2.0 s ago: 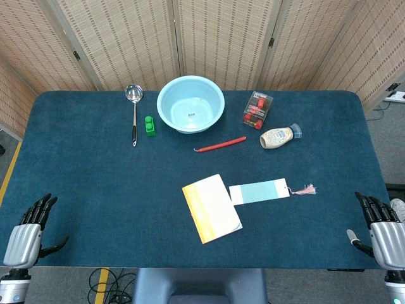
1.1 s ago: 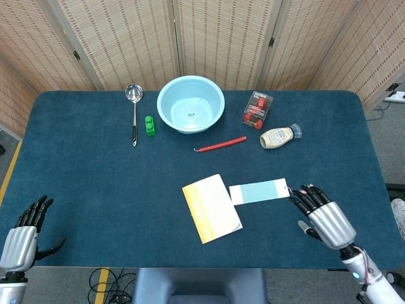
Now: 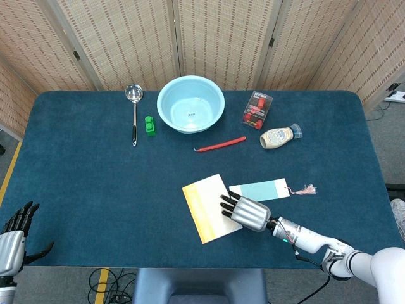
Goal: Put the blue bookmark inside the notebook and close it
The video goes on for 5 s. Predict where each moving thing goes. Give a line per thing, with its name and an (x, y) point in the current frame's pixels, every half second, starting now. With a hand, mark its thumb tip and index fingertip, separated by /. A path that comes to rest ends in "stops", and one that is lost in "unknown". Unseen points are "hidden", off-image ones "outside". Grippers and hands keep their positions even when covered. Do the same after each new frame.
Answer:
white and yellow notebook: (212, 208) (211, 208) (204, 205) (199, 202) (198, 201) (208, 202) (212, 206) (196, 214) (191, 218) stops
left robot hand: (54, 242)/(39, 205) (52, 243)/(37, 206) (50, 244)/(35, 206) (47, 245)/(31, 208) (44, 246)/(28, 209) (45, 245)/(28, 208) (44, 248)/(27, 210) (38, 251)/(20, 214) (37, 252)/(18, 215) (42, 250)/(26, 213) (49, 248)/(35, 210)
right robot hand: (232, 220)/(222, 212) (228, 221)/(216, 216) (223, 221)/(211, 217) (217, 221)/(207, 218) (215, 218)/(205, 215) (223, 218)/(215, 215) (198, 227)/(191, 232) (165, 238)/(158, 247) (149, 241)/(128, 241) (193, 216)/(175, 206) (236, 199)/(227, 184)

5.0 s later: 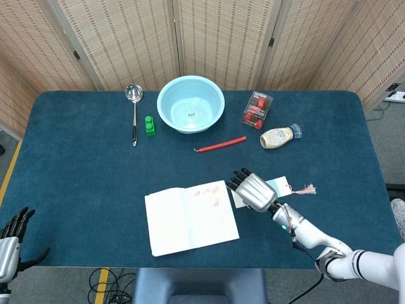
blue bookmark with pink tassel: (263, 192) (263, 192) (263, 192) (263, 192) (263, 193) (263, 193) (263, 193) (263, 193) (264, 192) (257, 192) (238, 199)
right robot hand: (236, 199)/(227, 184) (214, 193)/(203, 179) (208, 191)/(197, 177) (215, 196)/(205, 184) (226, 199)/(215, 185) (251, 196)/(239, 179) (259, 197)/(248, 181) (260, 196)/(252, 184) (261, 194)/(253, 182) (254, 193)/(246, 183) (233, 199)/(224, 194)

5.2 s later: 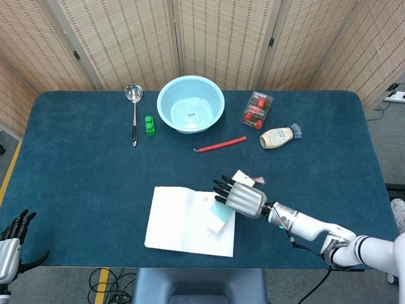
blue bookmark with pink tassel: (230, 201) (213, 216) (204, 220) (202, 220) stops
left robot hand: (49, 251)/(35, 213) (48, 252)/(34, 214) (47, 252)/(33, 214) (46, 253)/(32, 215) (46, 253)/(32, 216) (46, 253)/(32, 216) (47, 253)/(33, 215) (55, 246)/(44, 207) (86, 237)/(88, 201) (116, 237)/(129, 204) (135, 243)/(153, 212)
right robot hand: (225, 201)/(215, 198) (209, 218)/(198, 220) (201, 222)/(190, 226) (200, 223)/(189, 226) (200, 222)/(189, 225) (199, 223)/(185, 224) (200, 222)/(184, 219) (218, 205)/(203, 196) (270, 197)/(255, 176) (307, 201)/(294, 172) (319, 207)/(310, 174)

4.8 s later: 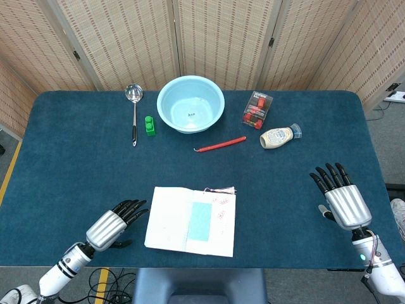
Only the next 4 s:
white and yellow notebook: (191, 221) (191, 221) (191, 221) (192, 220) (201, 219) (212, 220) (215, 221) stops
left robot hand: (132, 241)/(149, 210) (140, 245)/(158, 215) (149, 247)/(167, 217) (153, 246)/(170, 210) (163, 240)/(179, 199) (187, 236)/(200, 198) (209, 245)/(225, 208) (169, 226)/(177, 187) (105, 219)/(98, 179)
right robot hand: (320, 206)/(310, 174) (319, 207)/(310, 175) (322, 206)/(315, 173) (325, 205)/(318, 172) (328, 203)/(323, 171) (333, 203)/(328, 170) (337, 204)/(334, 170) (341, 206)/(338, 174) (341, 211)/(337, 181)

